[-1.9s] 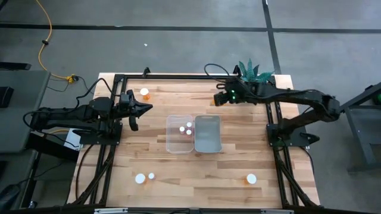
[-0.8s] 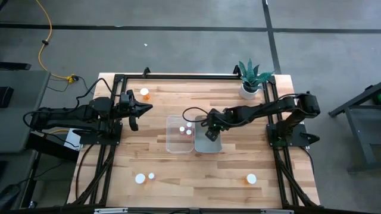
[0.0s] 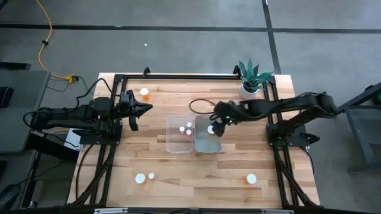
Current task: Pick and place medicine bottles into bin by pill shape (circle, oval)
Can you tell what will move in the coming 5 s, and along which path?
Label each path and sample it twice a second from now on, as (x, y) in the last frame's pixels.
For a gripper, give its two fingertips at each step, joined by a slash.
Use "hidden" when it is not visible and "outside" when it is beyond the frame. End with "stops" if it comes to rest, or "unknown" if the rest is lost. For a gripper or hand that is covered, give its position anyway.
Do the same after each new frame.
robot's left gripper: (153, 106)/(153, 106) (153, 106)/(153, 106) (153, 106)/(153, 106) (152, 104)/(152, 104) (145, 85)/(152, 91) (139, 87)/(149, 92) (138, 88)/(149, 90) (140, 92)/(150, 92) (141, 92)/(149, 92) (147, 90)/(153, 91) (162, 98)/(166, 102)
robot's right gripper: (211, 125)/(216, 116) (209, 115)/(212, 107) (209, 116)/(210, 106) (209, 115)/(210, 114) (210, 114)/(210, 114) (210, 115)/(210, 115) (210, 115)/(210, 115) (210, 115)/(210, 115) (210, 115)/(210, 115) (209, 114)/(209, 114) (209, 111)/(209, 111)

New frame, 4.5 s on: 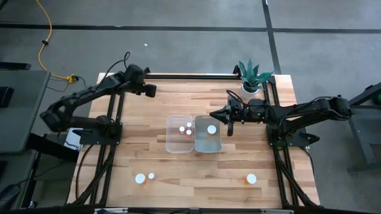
robot's left gripper: (147, 90)/(153, 91) (162, 98)/(166, 102) (192, 120)/(193, 128) (200, 123)/(200, 131) (200, 123)/(200, 130) (201, 122)/(201, 130) (201, 122)/(201, 131) (198, 105)/(198, 115) (169, 105)/(168, 110) (159, 111)/(159, 111) (158, 111)/(158, 111)
robot's right gripper: (209, 114)/(209, 114) (209, 111)/(209, 111) (217, 96)/(217, 96) (217, 96)/(217, 96) (216, 96)/(216, 96) (216, 96)/(216, 96) (216, 96)/(216, 96) (216, 96)/(216, 96) (216, 97)/(216, 97) (216, 97)/(216, 97) (212, 107)/(212, 102)

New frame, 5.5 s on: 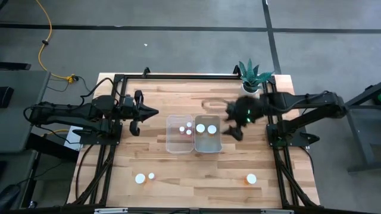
orange pill bottle with white cap: (250, 179) hidden hidden hidden hidden hidden (226, 150) (217, 134) hidden hidden hidden
robot's right gripper: (221, 132)/(223, 121) (248, 171)/(260, 166) (245, 181)/(258, 179) (245, 181)/(258, 178) (247, 180)/(256, 179) (246, 178)/(253, 175) (229, 153)/(233, 148) (222, 137)/(225, 131) (215, 141)/(218, 134) stops

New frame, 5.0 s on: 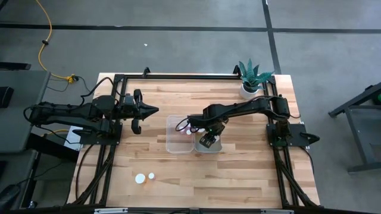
robot's left gripper: (159, 109)/(159, 109) (159, 109)/(159, 109) (159, 109)/(159, 109) (159, 110)/(159, 110) (159, 110)/(159, 110) (159, 110)/(159, 111) (159, 110)/(159, 117) (159, 124)/(155, 136) (141, 169)/(135, 183) (144, 173)/(141, 188) (143, 174)/(140, 187)
robot's right gripper: (213, 141)/(217, 136) (212, 142)/(217, 135) (217, 137)/(221, 127) (218, 131)/(220, 123) (215, 122)/(216, 111) (215, 117)/(215, 116) stops

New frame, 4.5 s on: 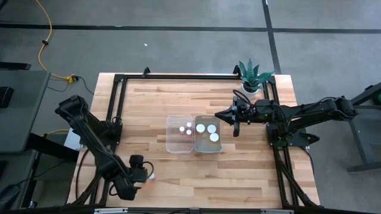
orange pill bottle with white cap: (141, 179) (139, 178) (137, 176) (148, 169) (176, 152) (199, 139) stops
robot's left gripper: (144, 173)/(141, 188) (143, 174)/(140, 187) (142, 174)/(140, 183) (144, 156)/(142, 165) (181, 130)/(179, 138) (202, 135)/(200, 143) (202, 136)/(199, 144) (202, 134)/(200, 141) (202, 133)/(200, 142) (202, 132)/(200, 142) (200, 123)/(197, 133)
robot's right gripper: (215, 114)/(215, 114) (215, 115)/(215, 115) (215, 115)/(215, 115) (215, 115)/(215, 115) (215, 112)/(215, 112) (217, 105)/(217, 105) (217, 104)/(217, 104) stops

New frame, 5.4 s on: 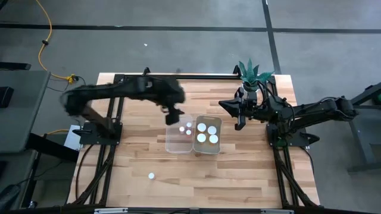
robot's left gripper: (183, 104)/(184, 114) (163, 94)/(163, 103) (153, 95)/(152, 104) (153, 95)/(153, 105) (157, 114)/(155, 124) (151, 164)/(145, 173) (156, 171)/(150, 180) (154, 172)/(148, 179) (156, 173)/(150, 181) stops

